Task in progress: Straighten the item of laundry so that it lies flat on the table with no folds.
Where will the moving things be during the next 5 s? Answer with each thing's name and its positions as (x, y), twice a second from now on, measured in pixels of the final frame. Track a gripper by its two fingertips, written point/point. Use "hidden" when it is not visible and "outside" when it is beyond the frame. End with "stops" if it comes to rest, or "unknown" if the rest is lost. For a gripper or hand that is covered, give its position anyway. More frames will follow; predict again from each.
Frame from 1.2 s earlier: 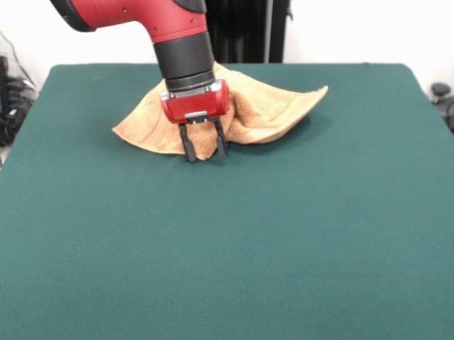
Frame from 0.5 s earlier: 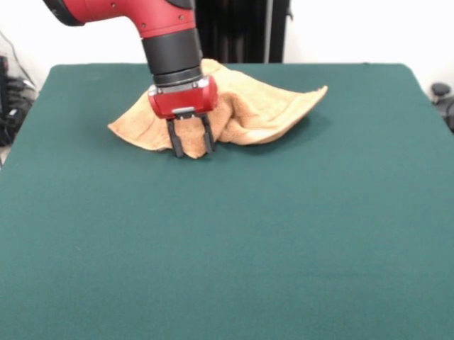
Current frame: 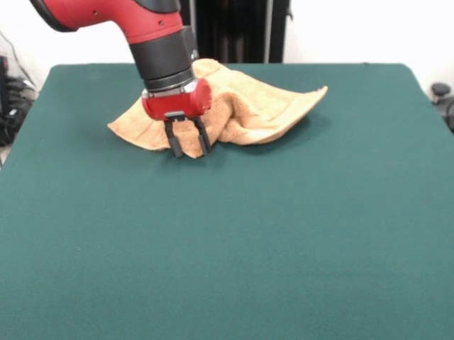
orange towel: (213, 111) (213, 111) (213, 111) (213, 111) (213, 111) (213, 111) (216, 106) (223, 96) (235, 80) (245, 69) (251, 65)
gripper: (203, 153)/(182, 154) (202, 154)/(182, 154) (202, 154)/(182, 154) (202, 154)/(182, 154) (202, 153)/(183, 153) (202, 153)/(183, 153) (208, 146)/(191, 145) (214, 131)/(197, 129) (230, 101)/(213, 99) (242, 84)/(226, 83) (239, 78)/(232, 78)

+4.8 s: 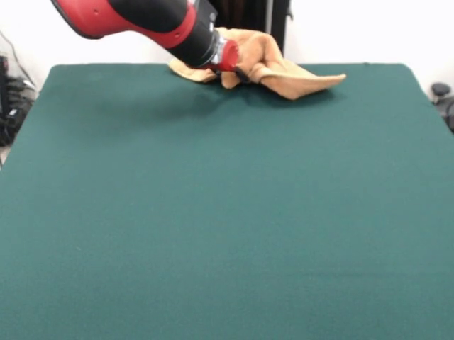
orange towel: (250, 65) (251, 64) (246, 68) (227, 89) (212, 111) (196, 122) (184, 130) (163, 131) (164, 149) stops
gripper: (244, 81)/(228, 79) (234, 77)/(234, 77) (227, 78)/(227, 78) (194, 104)/(194, 104) (173, 108)/(173, 108) (141, 102)/(141, 102) (143, 82)/(143, 82) (129, 62)/(129, 62) (123, 132)/(122, 132) (112, 148)/(112, 148) (112, 148)/(112, 148)

